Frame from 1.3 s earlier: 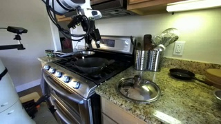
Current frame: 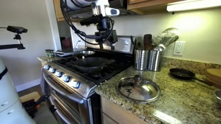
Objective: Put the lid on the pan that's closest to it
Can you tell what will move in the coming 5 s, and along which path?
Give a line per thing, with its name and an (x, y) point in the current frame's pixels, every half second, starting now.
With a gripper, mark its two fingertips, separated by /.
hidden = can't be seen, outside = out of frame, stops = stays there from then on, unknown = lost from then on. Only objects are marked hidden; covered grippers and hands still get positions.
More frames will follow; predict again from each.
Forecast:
shiny steel lid with knob: (139, 89) (139, 89) (139, 89) (139, 89) (139, 89) (139, 89) (139, 89) (139, 88) (138, 87) (141, 82) (140, 64)
gripper: (113, 50)/(102, 50) (118, 55)/(107, 54) (125, 57)/(113, 54) (139, 65)/(127, 61) (145, 74)/(132, 69) (146, 79)/(134, 74) (143, 81)/(131, 75) (141, 83)/(132, 79) (140, 82)/(134, 80) (142, 76)/(136, 74) (142, 57)/(135, 57)

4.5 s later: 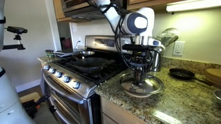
shiny steel lid with knob: (141, 83) (140, 65) (131, 51) (114, 49) (100, 50) (93, 54) (91, 59) (91, 62) stops
gripper: (142, 77)/(136, 75) (142, 59)/(136, 58) (134, 44)/(128, 44) (116, 42)/(111, 42) (103, 44)/(97, 44) (96, 48)/(90, 48) (95, 55)/(90, 55) (94, 57)/(89, 57) (97, 55)/(88, 55) (98, 55)/(89, 55) (96, 57)/(91, 56)

